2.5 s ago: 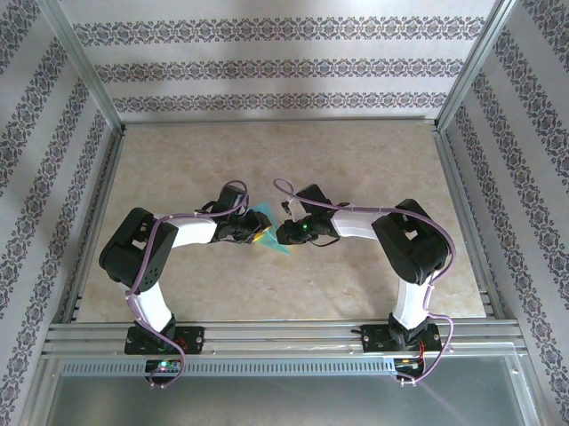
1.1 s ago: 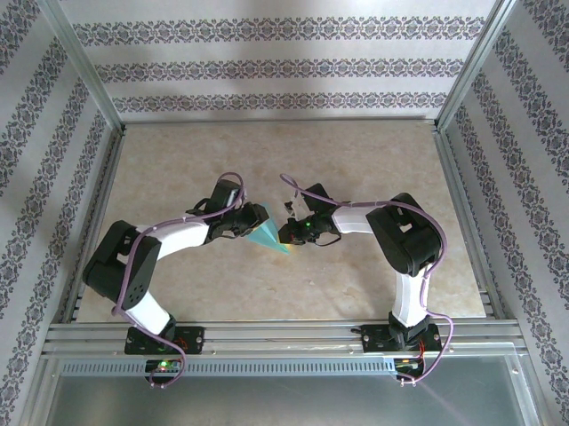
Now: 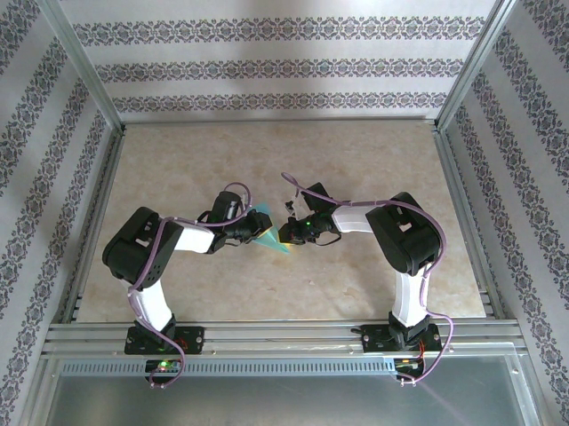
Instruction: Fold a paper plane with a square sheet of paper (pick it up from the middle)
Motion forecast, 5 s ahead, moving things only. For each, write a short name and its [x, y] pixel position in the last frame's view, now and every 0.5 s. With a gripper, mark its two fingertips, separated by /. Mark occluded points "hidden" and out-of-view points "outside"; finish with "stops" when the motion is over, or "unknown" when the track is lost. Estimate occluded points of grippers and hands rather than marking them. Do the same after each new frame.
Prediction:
robot's right gripper: [279, 241]/[279, 242] [279, 241]/[279, 241] [278, 240]/[281, 241] [284, 246]/[285, 246] [284, 234]/[289, 235] [277, 240]/[278, 240] [278, 243]/[278, 243] [280, 244]/[280, 245] [282, 249]/[282, 249] [285, 251]/[286, 251] [284, 246]/[284, 246]

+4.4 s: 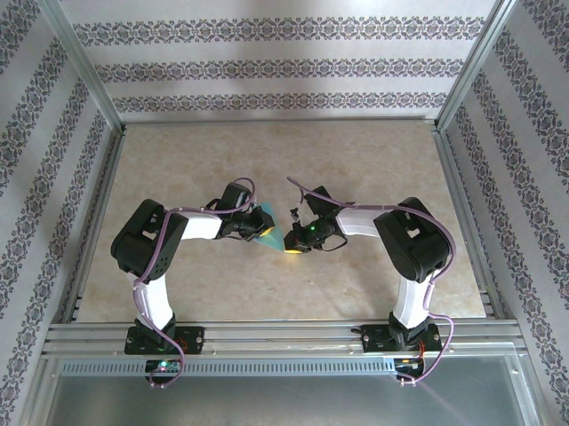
robot's left gripper: [271, 229]/[273, 227] [271, 229]/[273, 227] [271, 229]/[273, 228] [271, 230]/[272, 229] [271, 230]/[272, 229] [271, 230]/[273, 229] [270, 228]/[272, 227] [266, 230]/[269, 229] [266, 230]/[269, 229] [257, 222]/[260, 221] [240, 206]/[244, 205]
robot's right gripper: [284, 250]/[285, 250] [287, 251]/[287, 251] [279, 243]/[279, 243] [283, 248]/[283, 248] [287, 245]/[288, 245] [276, 238]/[276, 238] [278, 241]/[278, 241] [281, 246]/[281, 246] stops

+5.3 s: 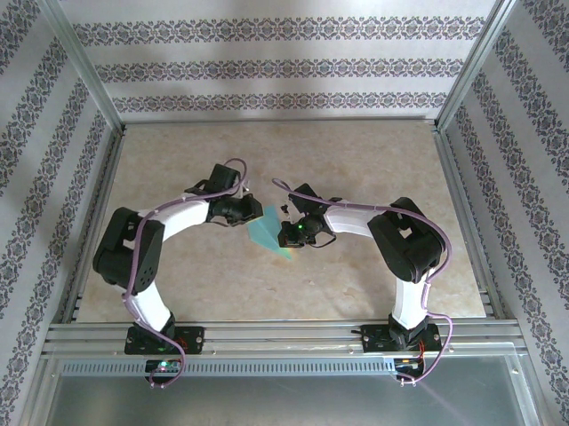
light blue folded paper: [265, 230] [265, 230] [265, 230] [266, 231] [266, 231] [266, 231] [266, 230] [265, 230] [266, 204] [263, 192] [263, 190]
robot's left gripper: [259, 216]/[262, 214] [260, 223]/[263, 222] [247, 211]/[250, 209] [226, 188]/[237, 183] [218, 219]/[238, 203] [221, 216]/[238, 199] [222, 215]/[239, 199] [225, 214]/[241, 197] [241, 214]/[254, 200] [262, 207]/[270, 198] [265, 203]/[270, 197]
robot's right gripper: [282, 247]/[282, 247] [282, 248]/[282, 248] [281, 247]/[282, 247] [275, 237]/[283, 238] [282, 220]/[293, 220] [275, 225]/[284, 225] [274, 227]/[277, 227] [272, 226]/[272, 226] [275, 196]/[275, 196] [273, 184]/[273, 184] [275, 185]/[275, 185]

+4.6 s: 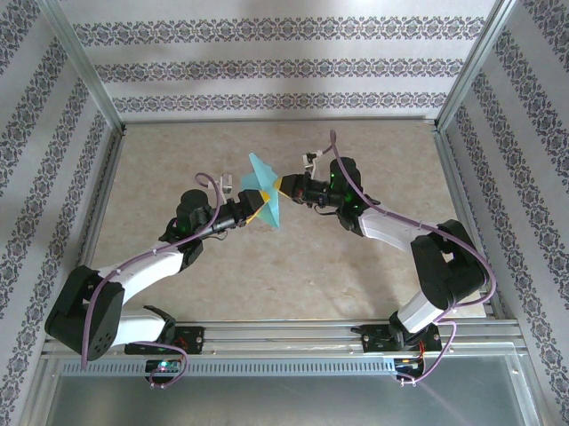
light blue folded paper: [262, 190] [263, 190] [263, 187] [263, 184] [243, 187] [236, 195] [252, 206] [263, 212] [266, 217] stops
robot's left gripper: [261, 206]/[269, 197] [266, 202]/[271, 196] [270, 198]/[272, 195] [266, 193]/[267, 193] [243, 190]/[246, 190] [233, 202]/[236, 203] [251, 215]/[253, 217] [269, 224]/[275, 228] [294, 220]/[307, 221] [257, 228]/[261, 227] [255, 224]/[259, 223]
robot's right gripper: [275, 185]/[275, 185] [274, 185]/[274, 185] [272, 186]/[272, 186] [283, 183]/[288, 190] [322, 187]/[338, 191] [351, 187]/[370, 191] [357, 193]/[376, 199] [355, 193]/[373, 199] [359, 194]/[376, 202] [322, 200]/[341, 207] [304, 202]/[322, 210]

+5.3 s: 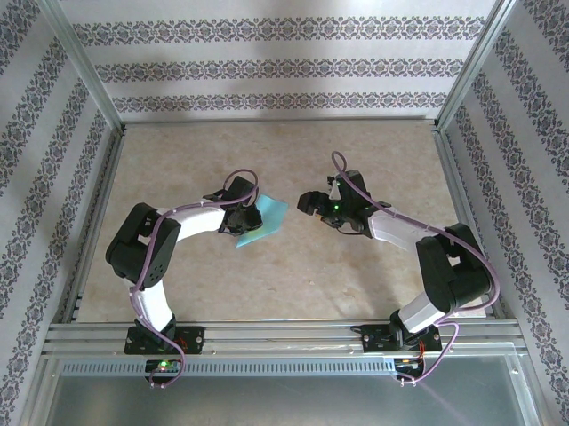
light blue folded paper: [263, 219] [284, 226] [289, 226] [290, 226] [289, 225] [289, 226] [294, 222] [302, 217] [303, 218] stops
robot's left gripper: [253, 226]/[257, 224] [277, 233]/[280, 232] [281, 234]/[282, 232] [281, 234]/[282, 232] [281, 233]/[282, 232] [280, 233]/[282, 232] [275, 222]/[288, 219] [283, 231]/[298, 242] [291, 231]/[300, 244] [291, 236]/[296, 243] [292, 237]/[296, 243]
robot's right gripper: [299, 205]/[315, 214] [303, 212]/[315, 223] [302, 229]/[310, 238] [297, 230]/[304, 238] [295, 228]/[298, 233] [296, 230]/[297, 231] [302, 223]/[302, 223] [308, 223]/[308, 223] [308, 225]/[308, 225] stops

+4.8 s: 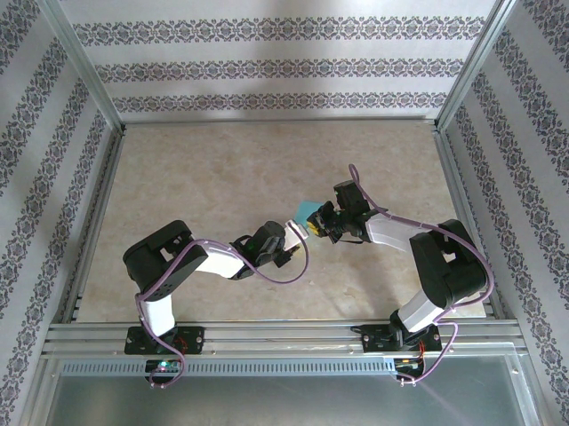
robot's right gripper: [308, 224]/[309, 226] [310, 230]/[311, 230] [310, 230]/[311, 231] [307, 226]/[313, 235] [320, 209]/[332, 224] [330, 206]/[343, 220] [329, 210]/[342, 223] [322, 209]/[333, 220] [301, 215]/[307, 219] [295, 216]/[300, 220] [294, 216]/[299, 220]

